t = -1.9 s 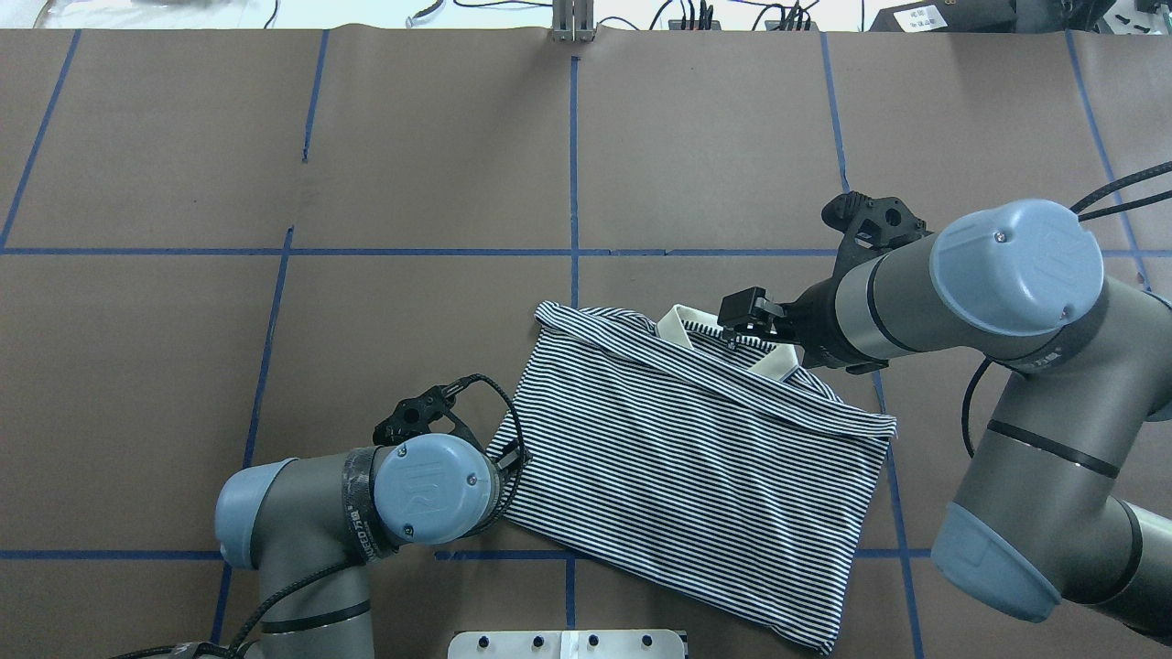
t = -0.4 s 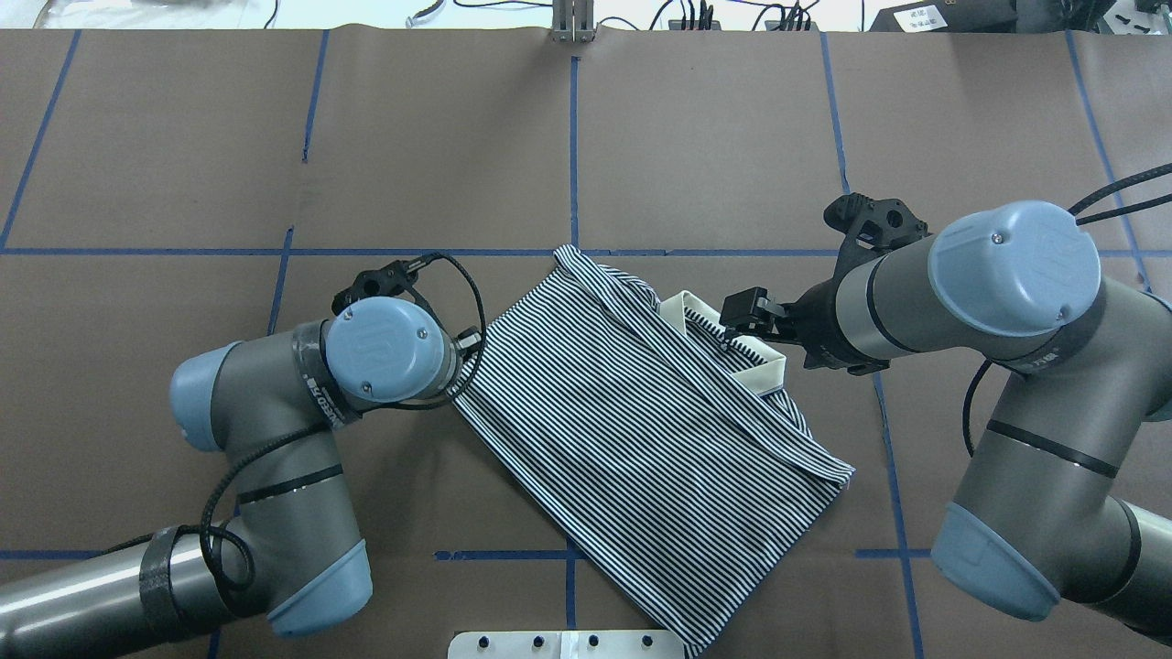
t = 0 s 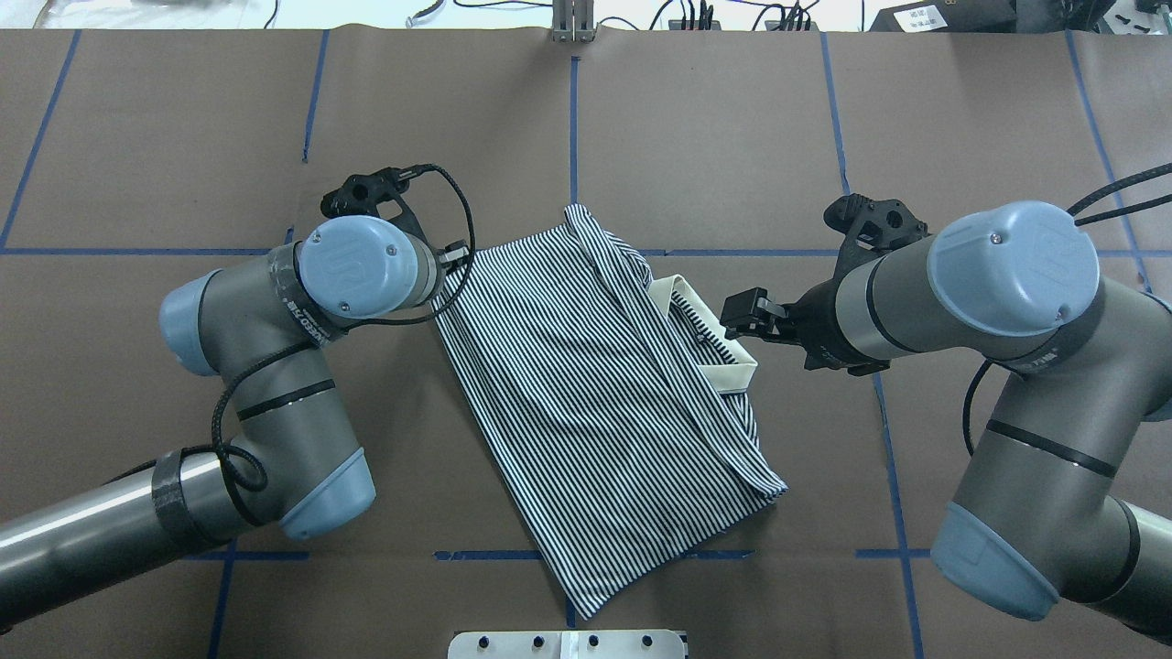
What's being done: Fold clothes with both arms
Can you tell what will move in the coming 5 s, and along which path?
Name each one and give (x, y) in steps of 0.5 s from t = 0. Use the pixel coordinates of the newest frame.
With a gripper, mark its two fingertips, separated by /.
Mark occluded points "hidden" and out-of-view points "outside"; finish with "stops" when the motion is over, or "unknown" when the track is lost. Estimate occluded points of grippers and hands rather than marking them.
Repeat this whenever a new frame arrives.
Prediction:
striped shirt with cream collar: (603, 397) (573, 356) (560, 330) stops
robot's left gripper: (432, 277)/(433, 277) (462, 187)/(463, 187) (470, 163)/(471, 163) (445, 132)/(479, 125) (429, 134)/(487, 118) (380, 150)/(446, 149) (343, 188)/(410, 190) (329, 199)/(397, 200) (332, 202)/(400, 200) stops
robot's right gripper: (730, 331)/(803, 358) (729, 332)/(802, 360) (726, 336)/(799, 363) (721, 339)/(794, 365) (702, 333)/(773, 355) (668, 344)/(740, 357) (619, 382)/(690, 380) (606, 412)/(674, 405) (620, 422)/(687, 409) (623, 426)/(690, 413) (627, 428)/(694, 415)

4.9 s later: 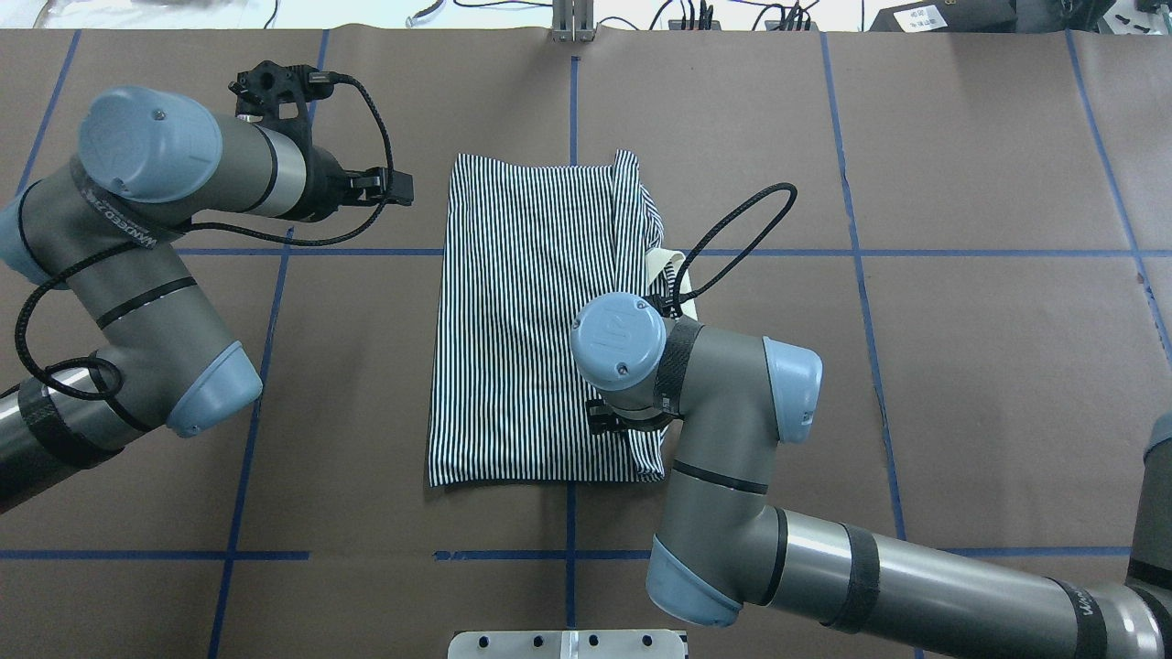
robot's right gripper: (626, 428)/(692, 415) (641, 432)/(707, 418) (675, 429)/(743, 414) (737, 407)/(807, 389) (661, 365)/(729, 346) (631, 375)/(694, 355) (639, 382)/(702, 363) (649, 385)/(712, 365) (660, 387)/(723, 366) (684, 369)/(748, 348) (748, 333)/(816, 309)

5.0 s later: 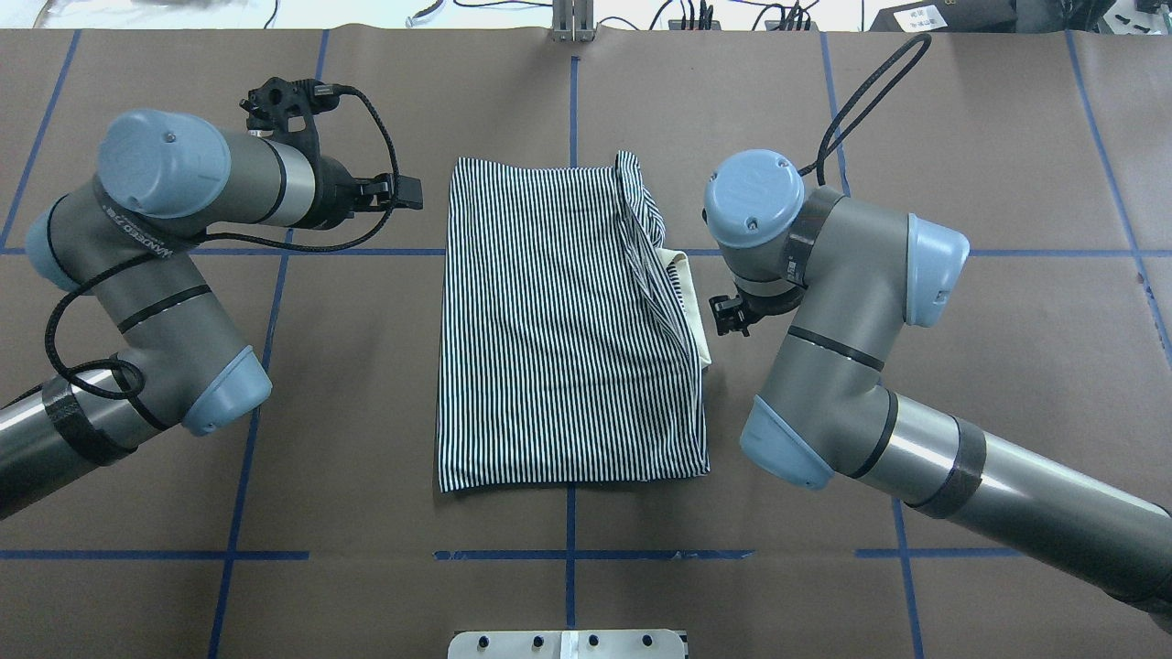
robot's left gripper: (356, 208)/(419, 200) (357, 207)/(420, 199) (355, 207)/(419, 199) (355, 207)/(418, 199) (356, 206)/(420, 198) (360, 204)/(424, 196) (364, 211)/(427, 201) (399, 337)/(462, 309) (415, 479)/(480, 439) (422, 489)/(483, 446) (424, 476)/(483, 434)
robot's right gripper: (744, 327)/(812, 303) (651, 257)/(715, 235) (618, 244)/(679, 223) (622, 261)/(681, 240) (641, 258)/(700, 236) (713, 209)/(772, 182) (713, 185)/(773, 160) (689, 221)/(755, 209) (690, 248)/(758, 242) stops

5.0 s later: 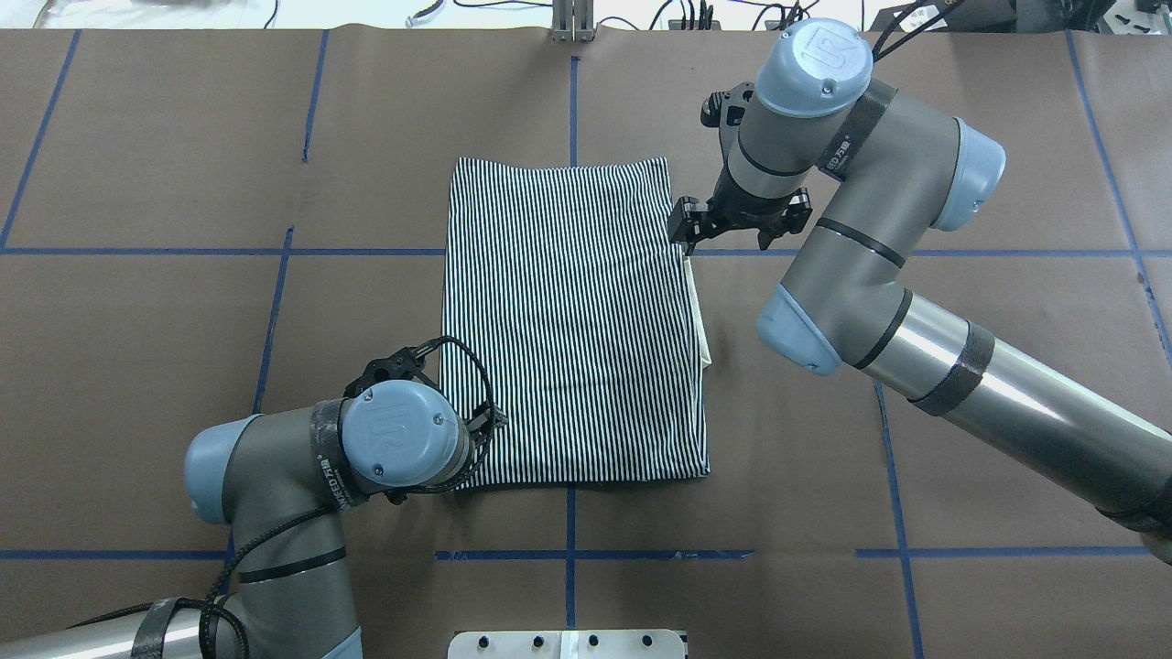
robot's left gripper: (425, 476)/(484, 433) (433, 474)/(489, 433) (433, 475)/(488, 436) (431, 480)/(484, 442) (440, 481)/(480, 452) (459, 477)/(473, 467) (460, 471)/(465, 469) (458, 469)/(463, 467) (461, 470)/(465, 468) stops
robot's right gripper: (689, 250)/(757, 244) (689, 250)/(758, 245) (690, 250)/(758, 245) (690, 251)/(758, 245) (690, 251)/(758, 246) (691, 252)/(759, 246) (690, 252)/(758, 247) (654, 302)/(724, 314) (599, 401)/(661, 441) (604, 439)/(658, 487) (612, 442)/(663, 490)

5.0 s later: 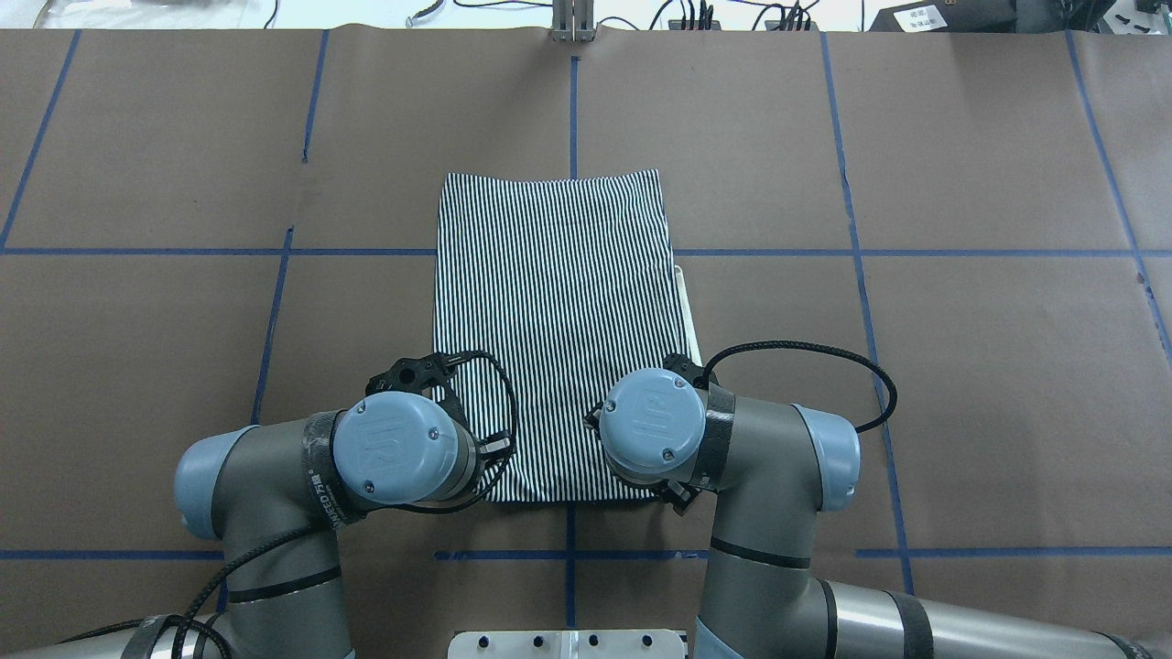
striped shirt with cream collar: (562, 342) (562, 344) (564, 348) (564, 350) (562, 352) (561, 345) (561, 338) (562, 325) (560, 312) (560, 276) (562, 271)
robot's left gripper: (468, 468)/(473, 467) (469, 468)/(474, 466) (470, 468)/(475, 466) (472, 468)/(477, 466) (473, 482)/(478, 480) (473, 489)/(478, 487) (469, 439)/(474, 437) (470, 426)/(474, 424) (470, 353)/(474, 351) (422, 211)/(442, 199) (374, 183)/(432, 152)
robot's right gripper: (612, 442)/(664, 490) (615, 447)/(663, 491) (632, 467)/(639, 473) (628, 465)/(632, 468) (622, 474)/(625, 477) (617, 474)/(621, 477) (627, 404)/(630, 407) (611, 375)/(615, 378) (615, 334)/(618, 336) (605, 199)/(615, 208) (616, 138)/(662, 173)

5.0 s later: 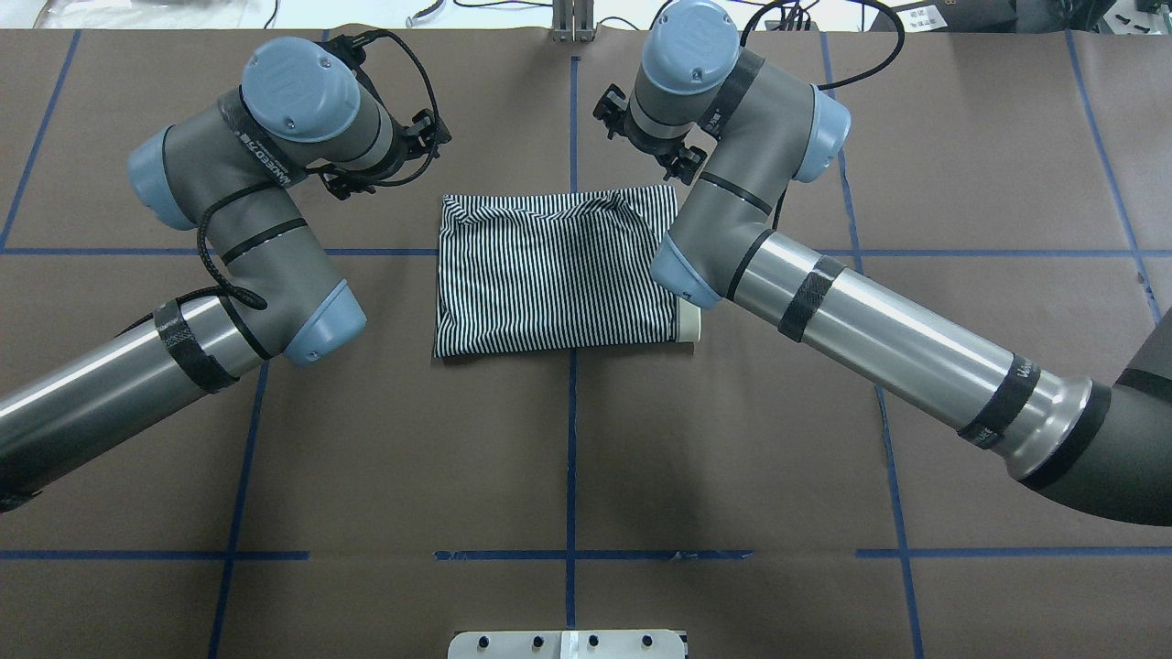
robot's left gripper: (374, 184)/(433, 152) (377, 185)/(437, 155) (249, 131)/(319, 114) outside/(67, 91) outside outside outside outside outside outside outside
robot's right gripper: (616, 137)/(664, 173) (620, 145)/(680, 169) (738, 104)/(809, 114) (1041, 105)/(1118, 92) outside outside outside outside outside stops

